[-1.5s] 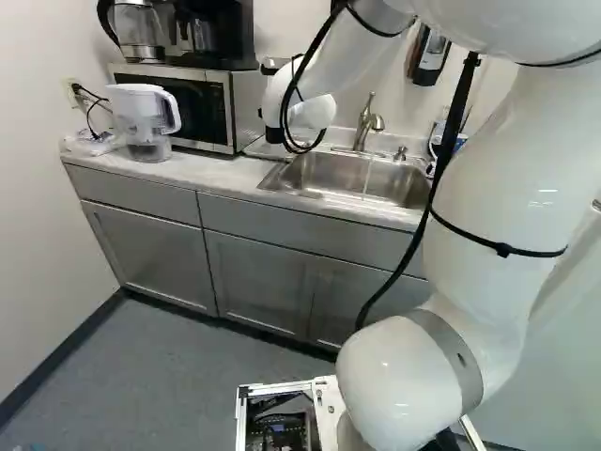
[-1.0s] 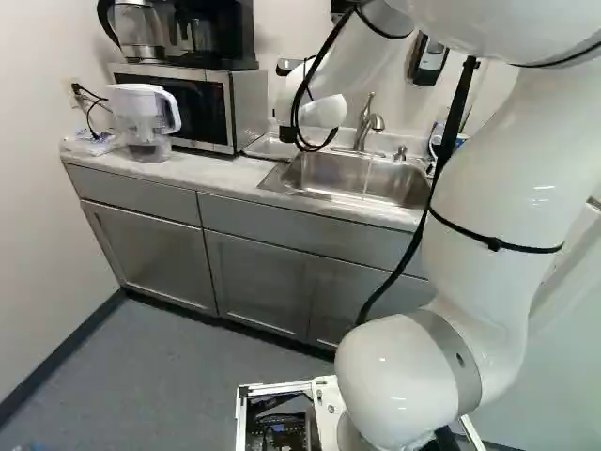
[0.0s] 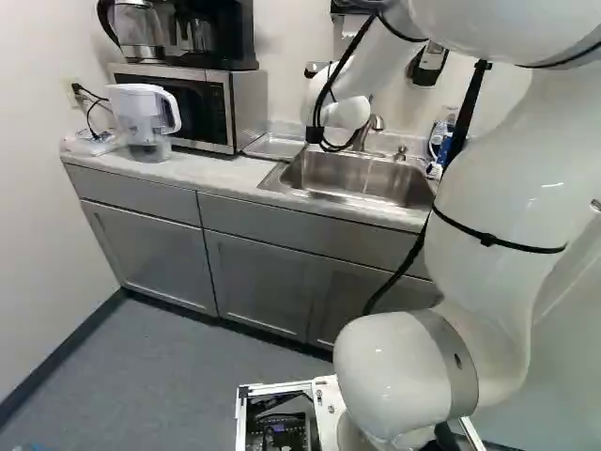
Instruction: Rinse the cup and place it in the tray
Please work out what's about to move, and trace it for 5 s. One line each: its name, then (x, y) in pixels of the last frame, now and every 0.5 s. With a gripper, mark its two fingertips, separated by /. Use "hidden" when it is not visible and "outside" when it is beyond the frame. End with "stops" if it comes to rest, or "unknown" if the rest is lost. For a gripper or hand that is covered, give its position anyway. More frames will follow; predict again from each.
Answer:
dark blue cup: (316, 121) (321, 131) (327, 142) (331, 151) (336, 158) (344, 160) (351, 161) (359, 163) (366, 163) stops
robot gripper: (306, 112)/(328, 114) (312, 122)/(333, 124) (317, 132)/(339, 134) (321, 142)/(343, 144) (327, 149)/(349, 151) (334, 150)/(356, 152) (342, 152)/(363, 154) (349, 153)/(371, 155) (357, 154)/(378, 156) stops

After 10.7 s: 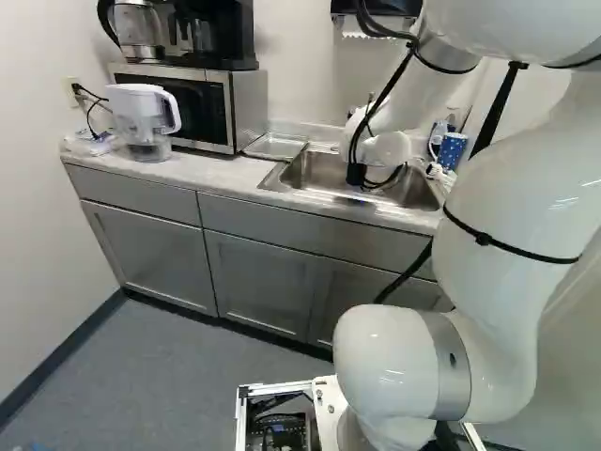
dark blue cup: (358, 163) (345, 160) (338, 149) (332, 139) (333, 133) (335, 124) (335, 119) (335, 115) (333, 114) stops
robot gripper: (348, 153)/(370, 155) (335, 150)/(357, 152) (329, 140)/(351, 142) (323, 130)/(345, 132) (324, 123)/(346, 125) (326, 114)/(347, 116) (326, 109)/(347, 112) (326, 104)/(347, 107) (327, 102)/(346, 110) (328, 100)/(345, 112) (329, 98)/(344, 115)

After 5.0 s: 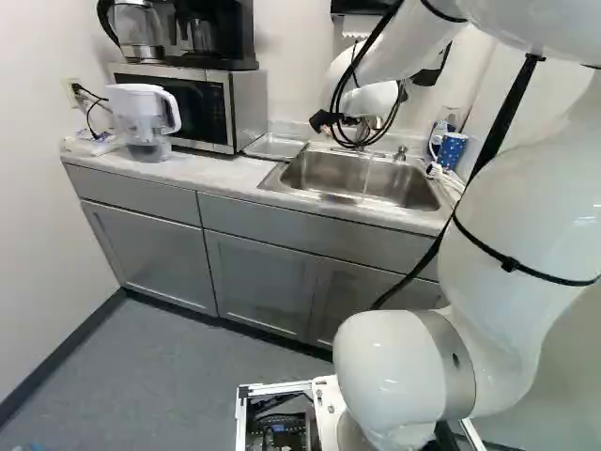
dark blue cup: (330, 113) (329, 110) (329, 107) (329, 104) (329, 102) (330, 101) (329, 101) (329, 104) (329, 106) (329, 108) (329, 111)
robot gripper: (329, 98)/(344, 115) (331, 96)/(342, 115) (334, 94)/(340, 115) (336, 93)/(338, 115) (339, 92)/(336, 114) (340, 91)/(335, 114) (339, 91)/(336, 114) (336, 92)/(338, 114) (334, 93)/(340, 114) (331, 94)/(342, 114) (329, 96)/(343, 114)

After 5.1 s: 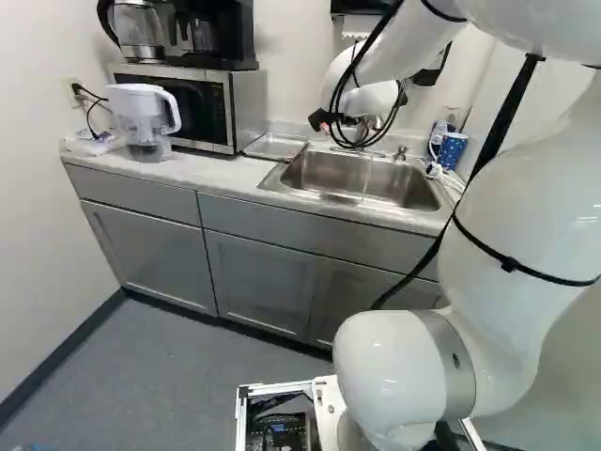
dark blue cup: (330, 112) (331, 114) (333, 115) (334, 115) (334, 115) (320, 113) (305, 111) (292, 111) (282, 117) (281, 123) (280, 127)
robot gripper: (329, 97)/(344, 114) (328, 100)/(346, 113) (327, 101)/(347, 111) (326, 104)/(347, 109) (325, 104)/(347, 107) (311, 102)/(332, 105) (295, 101)/(316, 103) (282, 102)/(304, 104) (272, 107)/(294, 109) (270, 114)/(292, 115) (269, 117)/(291, 119)

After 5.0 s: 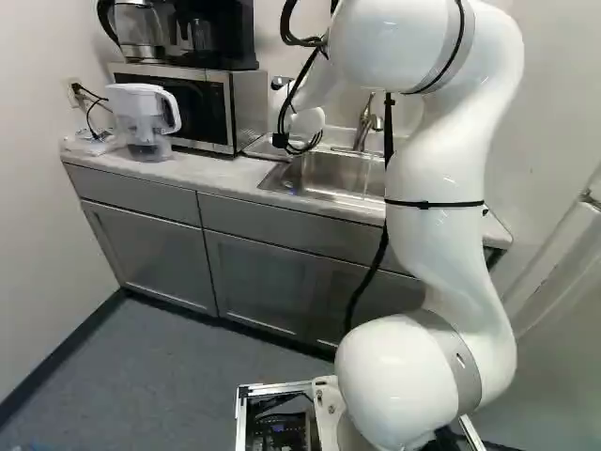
robot gripper: (269, 117)/(291, 119) (266, 122)/(295, 124) (263, 120)/(298, 123) (263, 112)/(298, 114) (263, 102)/(299, 105) (264, 92)/(301, 94) (271, 81)/(308, 84) (283, 75)/(321, 78) (296, 75)/(333, 78) (308, 76)/(345, 79) (317, 77)/(355, 80)

